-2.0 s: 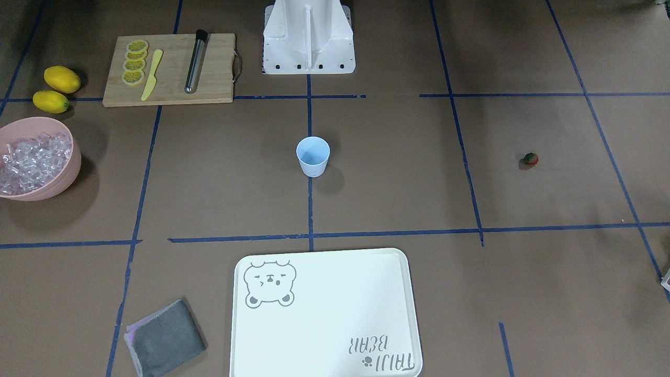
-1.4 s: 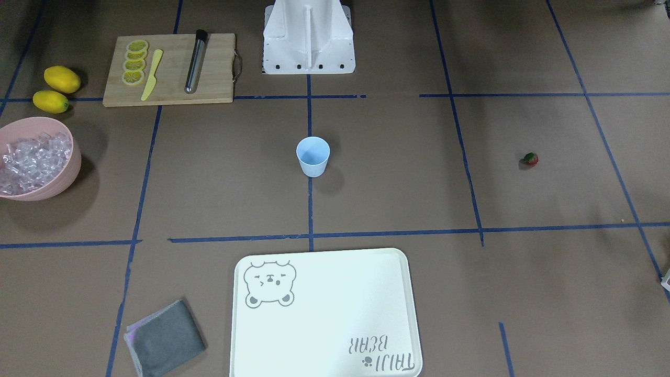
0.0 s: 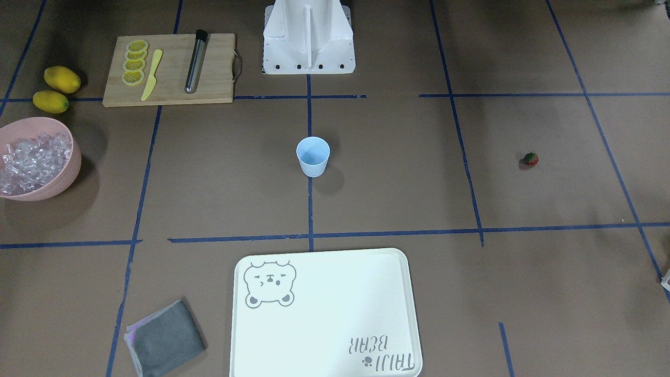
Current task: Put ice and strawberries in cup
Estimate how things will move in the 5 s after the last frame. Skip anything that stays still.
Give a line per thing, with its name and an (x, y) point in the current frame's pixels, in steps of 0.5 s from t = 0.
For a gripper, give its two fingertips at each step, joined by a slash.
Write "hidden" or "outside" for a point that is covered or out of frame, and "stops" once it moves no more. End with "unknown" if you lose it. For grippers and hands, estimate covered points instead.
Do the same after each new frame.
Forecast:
black robot gripper: outside outside outside (14, 153)/(0, 161) (22, 157)/(0, 165) (31, 162)/(0, 170) (36, 163)/(1, 171) (38, 162)/(2, 171) (41, 162)/(3, 170) (39, 162)/(6, 169) (35, 162)/(13, 167)

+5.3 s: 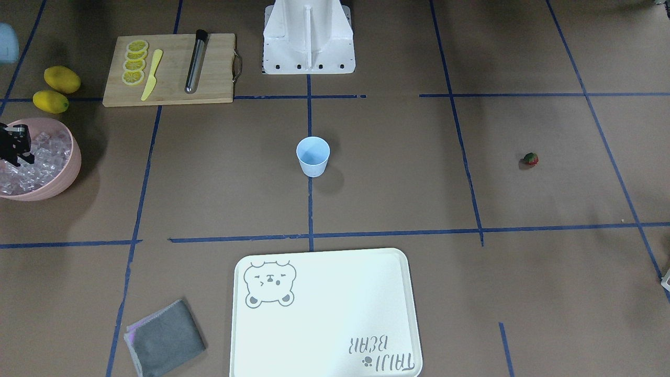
clear ice cube: (23, 164) (4, 153) (25, 147) (65, 141) (163, 131) (260, 122) (284, 130) (302, 138) (313, 146) (313, 152) (313, 158)
black robot gripper: (31, 162)/(17, 167) (10, 153)/(2, 156) (32, 148)/(21, 151) (74, 142)/(59, 145) (171, 134)/(157, 136) (268, 125)/(254, 127) (291, 133)/(278, 134) (309, 141)/(296, 142) (315, 147)/(297, 148) (303, 148)/(273, 150) (290, 148)/(249, 152)

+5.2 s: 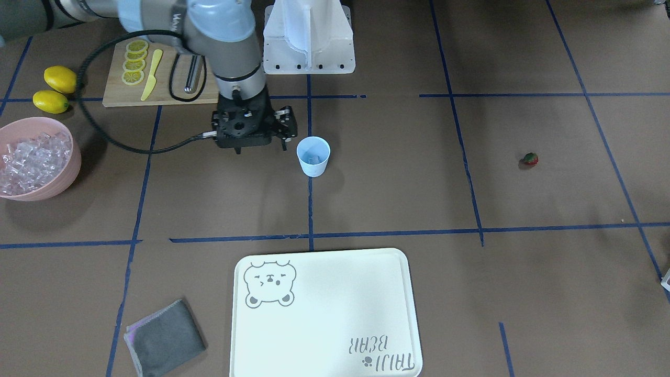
black robot gripper: (285, 149)/(239, 153) (168, 158)/(117, 170) (97, 157)/(51, 171) (58, 149)/(25, 162) (22, 141)/(0, 153) (39, 146)/(1, 158) (40, 147)/(2, 159) (41, 147)/(2, 159) (41, 148)/(3, 159) (37, 148)/(7, 158) (33, 149)/(13, 156)

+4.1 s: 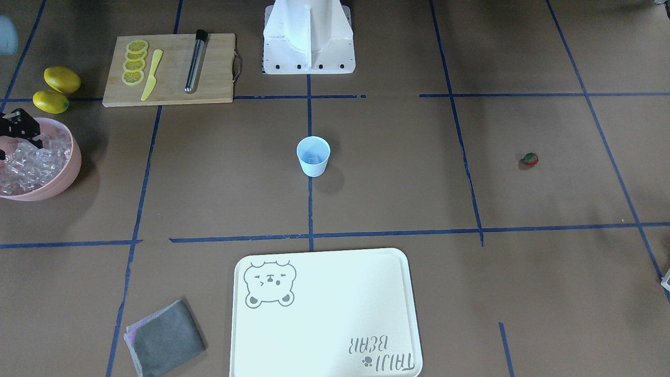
clear ice cube: (22, 152) (22, 152) (22, 152) (16, 146) (9, 137) (18, 131) (89, 129) (160, 128) (234, 127) (294, 129) (309, 133)
black robot gripper: (41, 148)/(3, 159) (37, 148)/(8, 157) (32, 149)/(13, 155) (26, 143)/(10, 149) (18, 136)/(5, 141) (27, 130)/(15, 135) (98, 129)/(84, 133) (170, 128)/(153, 132) (243, 128)/(225, 131) (303, 131)/(286, 133) (318, 136)/(301, 137)

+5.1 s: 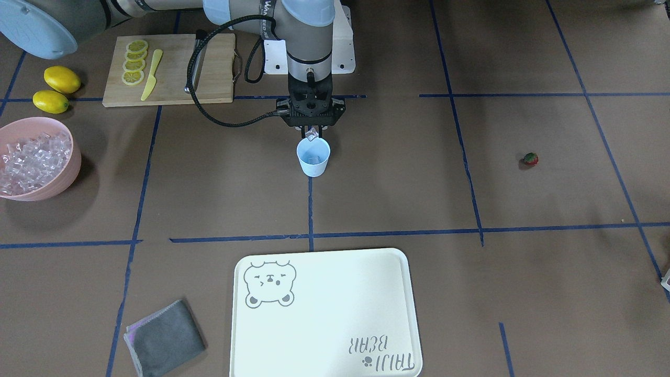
clear ice cube: (311, 134) (312, 149) (313, 159) stops
black robot gripper: (320, 136)/(303, 137) (328, 137)/(295, 138) (318, 137)/(274, 140) (271, 138)/(224, 144) (223, 139)/(174, 148) (145, 132)/(94, 144) (72, 123)/(27, 138) (34, 126)/(0, 140) (27, 139)/(0, 151) (41, 141)/(1, 154) (51, 143)/(6, 156)

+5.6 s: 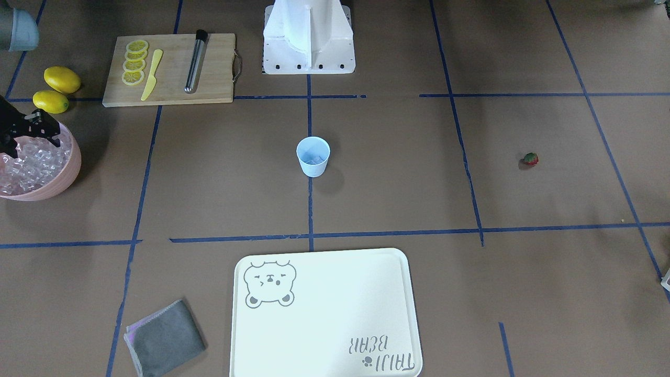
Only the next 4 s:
clear ice cube: (43, 157) (43, 157) (43, 157) (43, 157) (43, 157) (43, 156) (43, 154) (43, 153) (17, 138)
black robot gripper: (58, 146)/(16, 157) (59, 149)/(19, 160) (61, 153)/(22, 162) (57, 155)/(28, 162) (54, 157)/(33, 162) (53, 156)/(35, 161) (52, 154)/(36, 159) (51, 153)/(37, 157) (26, 138)/(12, 142)

